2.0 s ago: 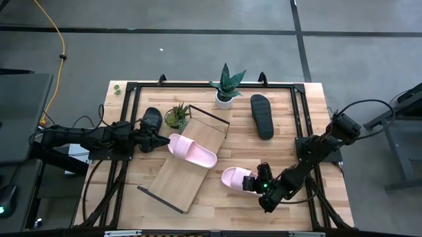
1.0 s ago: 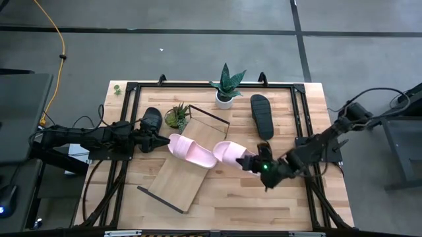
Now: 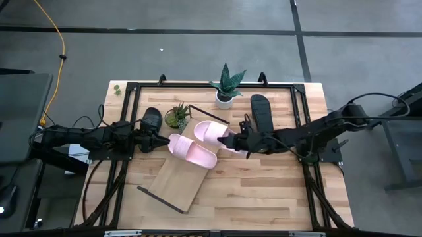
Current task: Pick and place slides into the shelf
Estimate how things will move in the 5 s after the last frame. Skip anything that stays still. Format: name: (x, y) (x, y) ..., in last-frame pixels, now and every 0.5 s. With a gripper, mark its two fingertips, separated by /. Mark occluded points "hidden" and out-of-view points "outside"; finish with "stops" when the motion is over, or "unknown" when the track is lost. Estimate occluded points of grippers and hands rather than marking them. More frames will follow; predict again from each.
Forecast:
pink slide sandal: (220, 138) (212, 136) (206, 133) stops
robot's left gripper: (170, 141)/(169, 143) (170, 141)/(169, 143) (170, 141)/(169, 143) (170, 142)/(169, 144) (169, 143)/(169, 145) (169, 143)/(168, 145) (169, 143)/(168, 145) (169, 143)/(168, 145) (169, 144)/(168, 146) (169, 146)/(168, 148) (170, 153)/(169, 154)
robot's right gripper: (218, 139)/(218, 139) (209, 136)/(209, 136) (205, 132)/(205, 132) (197, 132)/(197, 132) (198, 133)/(198, 133) (199, 134)/(199, 134) (199, 132)/(201, 133) (202, 133)/(204, 134) (203, 136)/(206, 137) (210, 149)/(214, 150) (220, 159)/(223, 160)

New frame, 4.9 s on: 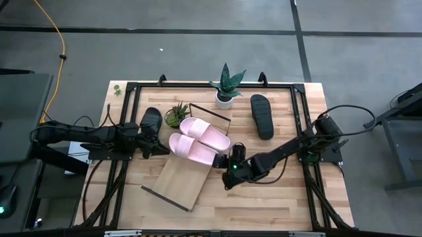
robot's left gripper: (170, 152)/(169, 154) (169, 153)/(169, 155) (161, 145)/(162, 148) (158, 137)/(161, 140) stops
robot's right gripper: (217, 158)/(220, 158) (221, 165)/(227, 167) (221, 164)/(227, 165) (229, 160)/(235, 162) (232, 154)/(239, 156) (229, 153)/(236, 153) (230, 152)/(237, 152) (228, 149)/(235, 150) (231, 150)/(237, 151) (230, 148)/(236, 149) (230, 146)/(237, 147)

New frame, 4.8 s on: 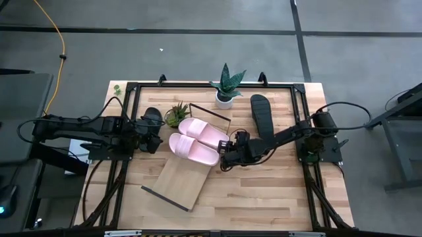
robot's left gripper: (160, 138)/(162, 141) (160, 140)/(162, 143) (161, 142)/(164, 145) (162, 142)/(164, 145) (163, 141)/(165, 144) (166, 141)/(168, 145) (166, 141)/(169, 144) (155, 144)/(158, 148) (152, 130)/(155, 134) (148, 125)/(151, 128) (144, 124)/(147, 128)
robot's right gripper: (228, 145)/(235, 146) (227, 156)/(233, 156) (221, 160)/(228, 161) (223, 167)/(230, 167) (224, 173)/(230, 173) (225, 182)/(231, 180) (225, 185)/(231, 182) (236, 163)/(241, 161) (246, 149)/(252, 148) (251, 141)/(257, 139) (250, 137)/(256, 135)

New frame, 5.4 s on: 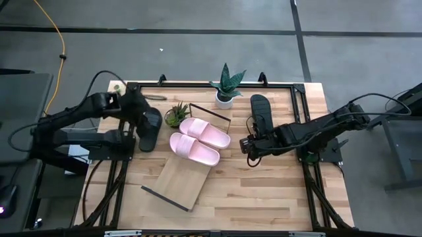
robot's left gripper: (148, 119)/(150, 123) (156, 113)/(158, 117) (157, 117)/(158, 120) (152, 115)/(154, 118) (148, 117)/(150, 121) (141, 113)/(145, 116) (156, 126)/(160, 127) (157, 130)/(160, 129) (160, 129)/(163, 128) (163, 129)/(165, 129) (158, 133)/(161, 132)
robot's right gripper: (249, 137)/(255, 135) (247, 136)/(253, 134) (247, 136)/(253, 134) (247, 135)/(253, 132) (247, 135)/(253, 133) (248, 134)/(254, 132) (247, 138)/(253, 135) (247, 144)/(252, 140) (248, 147)/(253, 143) (246, 154)/(250, 149) (248, 158)/(251, 152)

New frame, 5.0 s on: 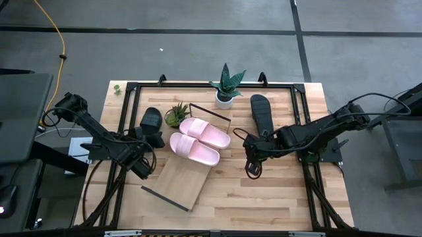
robot's left gripper: (158, 133)/(161, 132) (153, 135)/(157, 135) (152, 139)/(157, 139) (151, 139)/(156, 139) (151, 138)/(156, 138) (150, 138)/(155, 138) (150, 132)/(156, 132) (151, 132)/(156, 133) (153, 133)/(158, 134) (152, 131)/(157, 132) (152, 127)/(157, 128)
robot's right gripper: (248, 158)/(251, 152) (249, 156)/(252, 151) (249, 155)/(253, 150) (249, 155)/(253, 150) (248, 152)/(252, 147) (247, 151)/(252, 146) (247, 150)/(252, 146) (247, 149)/(251, 145) (246, 144)/(251, 140) (246, 141)/(251, 138) (246, 140)/(251, 136)

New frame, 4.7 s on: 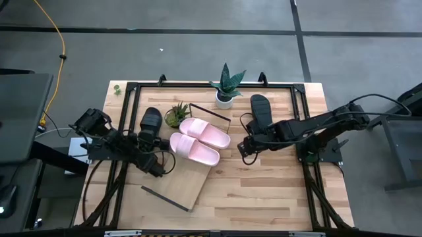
robot's left gripper: (153, 129)/(158, 130) (154, 128)/(159, 128) (151, 129)/(156, 129) (152, 129)/(157, 129) (151, 130)/(156, 130) (153, 133)/(158, 132) (162, 140)/(166, 140) (160, 137)/(162, 139) (143, 123)/(145, 126) (147, 119)/(149, 123) (160, 107)/(163, 112)
robot's right gripper: (246, 140)/(251, 137) (246, 140)/(251, 136) (246, 140)/(251, 136) (246, 139)/(251, 136) (246, 139)/(251, 136) (246, 138)/(251, 134) (245, 137)/(249, 133) (243, 136)/(247, 131) (239, 134)/(244, 130) (238, 133)/(243, 129) (239, 130)/(244, 127)

